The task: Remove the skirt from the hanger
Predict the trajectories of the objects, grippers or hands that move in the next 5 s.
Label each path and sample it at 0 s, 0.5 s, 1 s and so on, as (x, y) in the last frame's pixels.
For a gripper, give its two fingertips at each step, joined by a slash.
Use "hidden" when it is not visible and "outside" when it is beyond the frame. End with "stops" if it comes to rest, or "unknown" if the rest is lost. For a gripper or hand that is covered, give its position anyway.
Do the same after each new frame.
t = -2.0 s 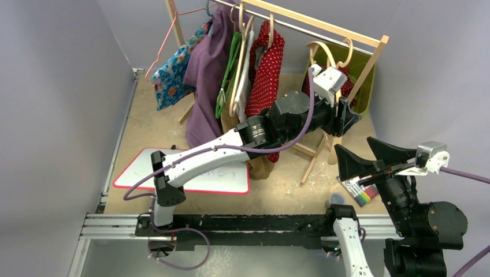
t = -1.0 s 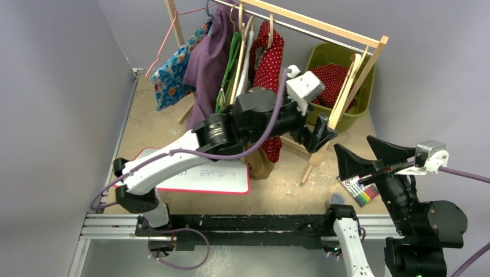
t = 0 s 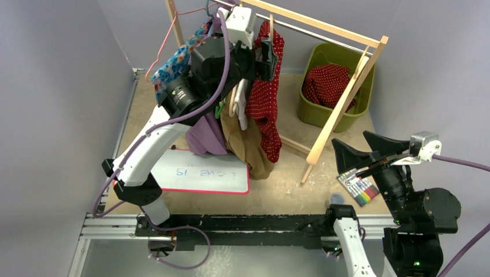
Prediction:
red polka-dot skirt: (266, 90) (266, 90) (271, 89) (276, 89) (288, 83) (297, 86) (289, 99) (270, 124) (261, 150) (263, 156) (268, 158)
beige hanger: (267, 55) (267, 55) (272, 59) (277, 63) (287, 61) (294, 63) (286, 75) (273, 102) (266, 130) (271, 139) (277, 144)
robot's left gripper: (249, 50)/(276, 56) (258, 36)/(277, 39) (265, 31)/(275, 32) (271, 32)/(273, 33) (270, 30)/(271, 29) (268, 32)/(269, 31) (262, 43)/(263, 42) (255, 74)/(256, 74) (261, 103)/(263, 104) (272, 114)/(273, 114) (282, 121)/(283, 122)
robot's right gripper: (337, 135)/(365, 129) (336, 136)/(365, 129) (339, 135)/(368, 129) (339, 135)/(368, 129) (339, 136)/(368, 129) (339, 137)/(369, 131) (337, 137)/(366, 131) (332, 136)/(359, 133) (315, 147)/(334, 150) (302, 143)/(315, 142) (295, 141)/(303, 142)

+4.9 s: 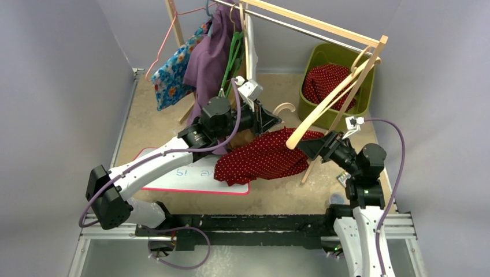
red polka-dot skirt: (267, 157) (269, 161) (269, 161) (272, 151) (274, 146) (275, 145) (274, 144) (270, 145) (266, 148) (273, 136) (271, 129)
beige hanger: (276, 142) (280, 150) (279, 149) (272, 140) (265, 138) (275, 134) (280, 129) (277, 131) (276, 132) (279, 121) (278, 109)
robot's left gripper: (280, 118)/(281, 119) (290, 129)/(291, 130) (288, 128)/(289, 129) (264, 127)/(265, 128) (252, 129)/(253, 131) (264, 125)/(266, 126) (275, 117)/(276, 119) (275, 121)/(275, 123) (273, 123)/(274, 124) (271, 112)/(272, 114) (269, 99)/(270, 100)
robot's right gripper: (296, 141)/(305, 141) (294, 142)/(300, 144) (298, 147)/(298, 147) (309, 144)/(309, 144) (316, 141)/(316, 141) (305, 134)/(309, 135) (311, 125)/(326, 126) (312, 120)/(327, 123) stops

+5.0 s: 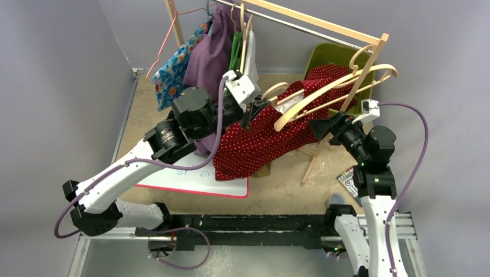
red polka-dot skirt: (271, 129) (270, 125) (266, 133) (264, 145) (263, 150) (264, 148) (265, 146) (265, 142) (262, 137) (264, 149) (305, 171)
beige hanger: (278, 109) (277, 104) (278, 111) (278, 124) (279, 131) (278, 130) (278, 124) (274, 111) (262, 88) (247, 71) (247, 73)
light wooden hanger: (337, 90) (336, 90) (337, 91) (337, 93) (336, 95) (336, 97) (337, 98) (338, 99) (338, 100) (341, 102) (344, 100)
robot's left gripper: (269, 98)/(270, 100) (266, 93)/(267, 94) (267, 90)/(269, 92) (277, 110)/(277, 112) (279, 116)/(280, 118) (278, 117)/(279, 119) (271, 113)/(272, 115) (261, 96)/(262, 98) (243, 76)/(245, 77) (228, 61)/(230, 62) (231, 63)/(233, 64)
robot's right gripper: (310, 119)/(325, 122) (311, 120)/(326, 122) (311, 124)/(327, 125) (309, 124)/(325, 124) (310, 123)/(323, 124) (324, 120)/(324, 120) (328, 121)/(328, 121) (324, 123)/(324, 124) (319, 129)/(319, 129) (325, 134)/(325, 134) (353, 133)/(353, 133)

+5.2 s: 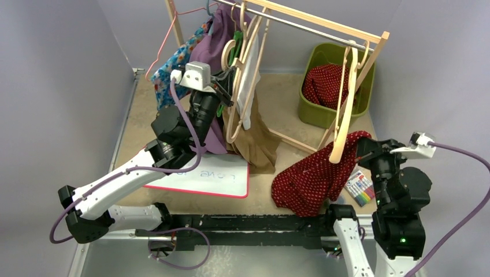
red polka-dot skirt: (319, 178) (327, 167) (348, 136) (380, 93) (381, 61) (369, 56) (354, 64) (334, 82) stops
beige hanger: (247, 73) (249, 77) (250, 85) (252, 96) (250, 95) (250, 94) (251, 94) (255, 96) (269, 102) (288, 101) (301, 94)
light wooden hanger: (345, 99) (345, 105) (348, 107) (350, 104) (350, 99) (351, 98) (351, 102) (343, 98) (340, 100) (339, 106) (336, 108)
robot's left gripper: (231, 65)/(233, 65) (235, 70)/(237, 71) (238, 82)/(240, 83) (239, 91)/(241, 92) (237, 89)/(238, 90) (236, 88)/(237, 89) (237, 88)/(238, 89) (239, 89)/(240, 90) (258, 84)/(260, 85) (270, 86)/(271, 86) (281, 72)/(283, 72)
robot's right gripper: (362, 133)/(362, 133) (374, 111)/(374, 111) (392, 83)/(393, 83) (408, 43)/(408, 43) outside outside (366, 35)/(366, 35) (338, 79)/(350, 86) (357, 81)/(380, 92) (351, 90)/(374, 100) (351, 90)/(374, 100)

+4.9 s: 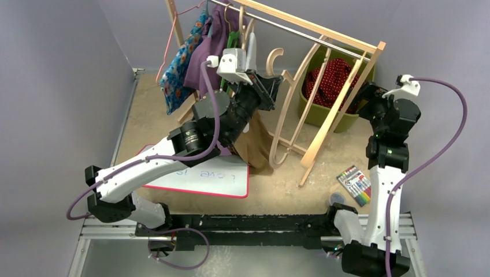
beige hanger: (298, 96) (314, 88) (330, 81) (337, 77) (339, 71) (332, 75) (322, 83) (313, 91) (310, 93) stops
robot's left gripper: (278, 75)/(280, 75) (299, 67)/(302, 67) (313, 60)/(315, 60) (317, 58)/(319, 58) (314, 47)/(316, 47) (330, 64)/(332, 64) (309, 73)/(320, 76) (261, 76)/(284, 85) (226, 55)/(247, 57) (237, 57)/(253, 59) (242, 57)/(249, 57)
robot's right gripper: (350, 90)/(373, 99) (364, 76)/(390, 87) (397, 70)/(435, 79) (395, 72)/(433, 81) (392, 73)/(429, 82) (390, 74)/(425, 82) (384, 77)/(422, 82) (370, 86)/(404, 89) (365, 108)/(398, 112) (360, 123)/(392, 128) (359, 122)/(390, 127)

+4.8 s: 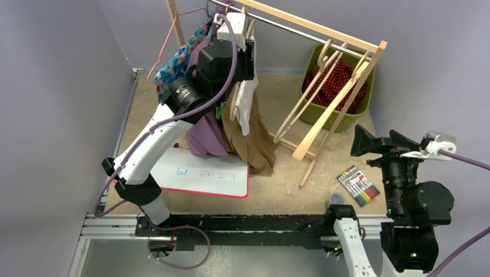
beige hanger: (310, 90) (306, 93) (307, 91) (307, 90) (310, 87) (310, 88) (309, 87) (310, 83) (312, 77) (313, 85) (312, 82)
light wooden hanger: (334, 105) (339, 109) (342, 107) (339, 107) (335, 106) (334, 105) (333, 100) (333, 91) (336, 85) (332, 93) (333, 93)
beige hanger with white cloth: (243, 67) (246, 66) (252, 66) (261, 62) (267, 61) (266, 66) (263, 75) (259, 87) (249, 94) stops
robot's left gripper: (237, 56)/(251, 58) (245, 57)/(249, 57) (251, 59)/(252, 59) (255, 57)/(256, 56) (254, 50)/(255, 49) (249, 62)/(250, 62) (247, 74)/(248, 74) (244, 84)/(245, 84) (235, 95)/(236, 95) (233, 91)/(234, 91) (232, 90)/(233, 90)
robot's right gripper: (360, 123)/(392, 127) (356, 123)/(387, 127) (353, 122)/(384, 127) (351, 122)/(381, 126) (333, 129)/(359, 132) (318, 143)/(339, 147) (296, 150)/(309, 153) (298, 135)/(312, 139) (304, 126)/(321, 130) (289, 140)/(302, 137) (264, 152)/(274, 145)

